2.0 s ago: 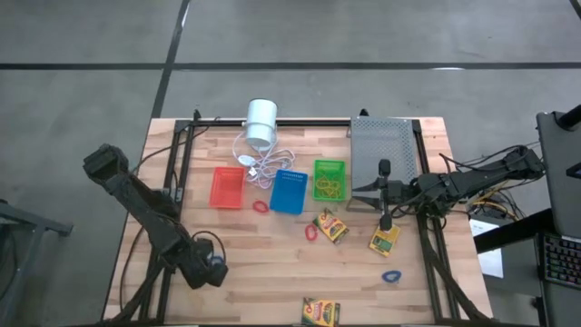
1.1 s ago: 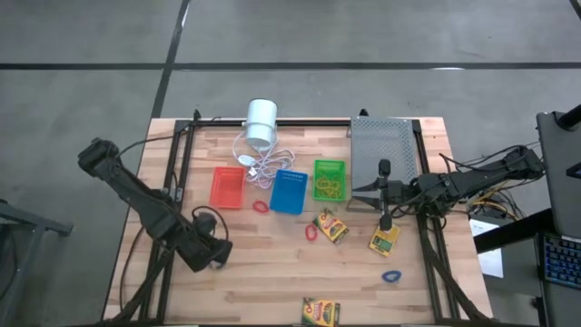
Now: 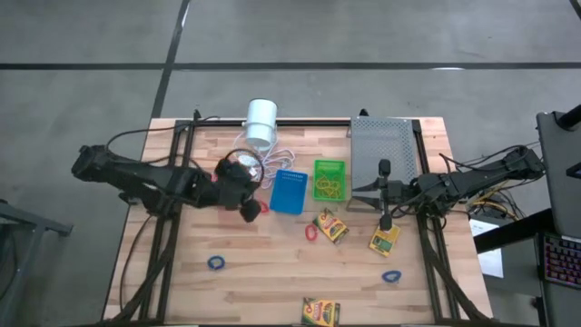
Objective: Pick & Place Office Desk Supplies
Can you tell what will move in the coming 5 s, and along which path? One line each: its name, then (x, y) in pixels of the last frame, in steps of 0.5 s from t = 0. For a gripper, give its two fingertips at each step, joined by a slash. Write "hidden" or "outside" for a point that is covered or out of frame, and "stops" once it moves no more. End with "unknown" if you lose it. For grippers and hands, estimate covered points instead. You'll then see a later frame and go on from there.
yellow rubber band: hidden (294, 174) (304, 177) (326, 183) (332, 184) (331, 186) (328, 189) stops
robot's left gripper: (261, 182)/(261, 182) (289, 169)/(289, 169) (298, 172)/(298, 172) (325, 177)/(325, 178) (335, 179)/(335, 179) (330, 181)/(330, 181) (323, 184)/(323, 184) (325, 191)/(325, 191) (326, 189)/(326, 191) (326, 186)/(326, 195) (326, 185)/(325, 198)

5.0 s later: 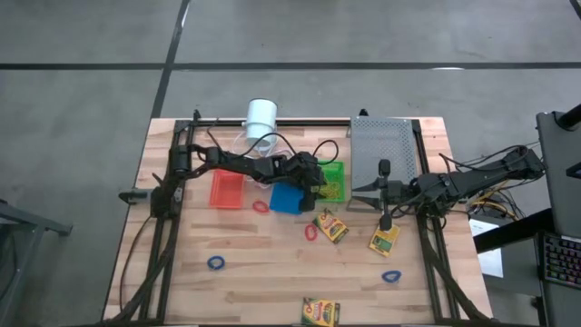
robot's left gripper: (326, 185)/(325, 198) (329, 178)/(328, 192) (324, 179)/(323, 194) (299, 192)/(299, 208) (296, 199)/(298, 215) (309, 219)/(312, 235) (320, 230)/(324, 246) (330, 231)/(335, 246) (335, 238)/(340, 252) (340, 244)/(342, 256) (332, 232)/(336, 246)

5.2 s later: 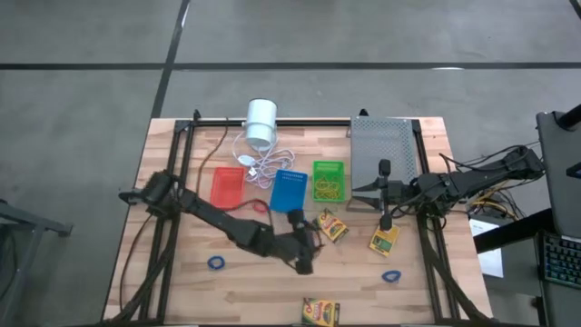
robot's left gripper: (321, 226)/(324, 241) (302, 200)/(302, 215) (286, 186)/(286, 200) (268, 185)/(266, 201) (262, 186)/(260, 202) stops
robot's right gripper: (352, 196)/(352, 191) (352, 196)/(352, 192) (352, 196)/(352, 191) (352, 196)/(352, 192) (352, 196)/(352, 192) (352, 196)/(352, 192) (352, 194)/(352, 190) (350, 191)/(349, 185) (337, 224)/(335, 219) (337, 233)/(337, 229) (341, 240)/(342, 236)

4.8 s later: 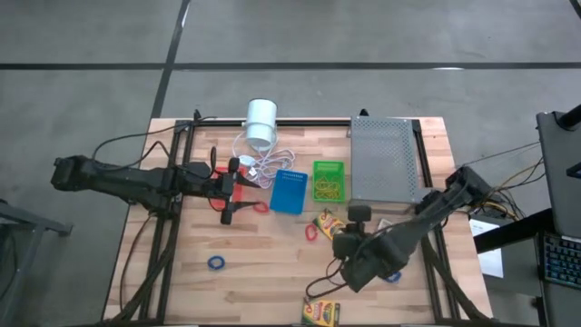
robot's right gripper: (341, 233)/(341, 229) (345, 250)/(345, 247) (346, 252)/(346, 249) (350, 252)/(350, 245) (351, 246)/(350, 239) (347, 242)/(346, 235) (342, 239)/(341, 232) (341, 236)/(339, 229) (341, 236)/(340, 233) stops

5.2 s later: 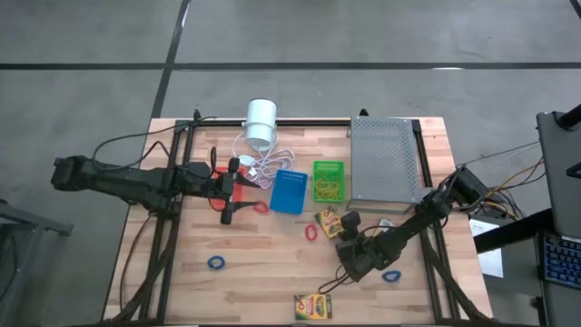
yellow crayon box: (330, 224) (328, 224) (322, 225) (317, 227) (312, 224) (303, 209) (292, 183) (292, 182) (295, 179) (296, 182) (292, 185)
robot's right gripper: (338, 234)/(338, 234) (334, 232)/(334, 232) (330, 224)/(330, 224) (324, 223)/(324, 223) (321, 221)/(321, 221) (311, 202)/(311, 202) (302, 178)/(302, 178) (301, 175)/(301, 175) (302, 174)/(302, 174) (298, 176)/(298, 176) (296, 177)/(296, 177)

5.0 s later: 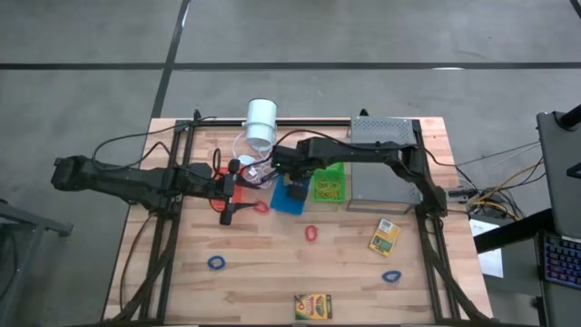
yellow crayon box: (292, 185) (296, 189) (296, 191) (296, 191) (296, 191) (296, 191) (296, 191) (296, 194) (294, 201) stops
robot's right gripper: (296, 177)/(296, 177) (297, 181)/(297, 181) (297, 179)/(297, 179) (298, 179)/(298, 179) (298, 179)/(298, 179) (297, 179)/(298, 178) (296, 181)/(297, 175) (294, 182)/(296, 173) (293, 187)/(294, 177) (299, 210)/(300, 200) (313, 242)/(312, 232)

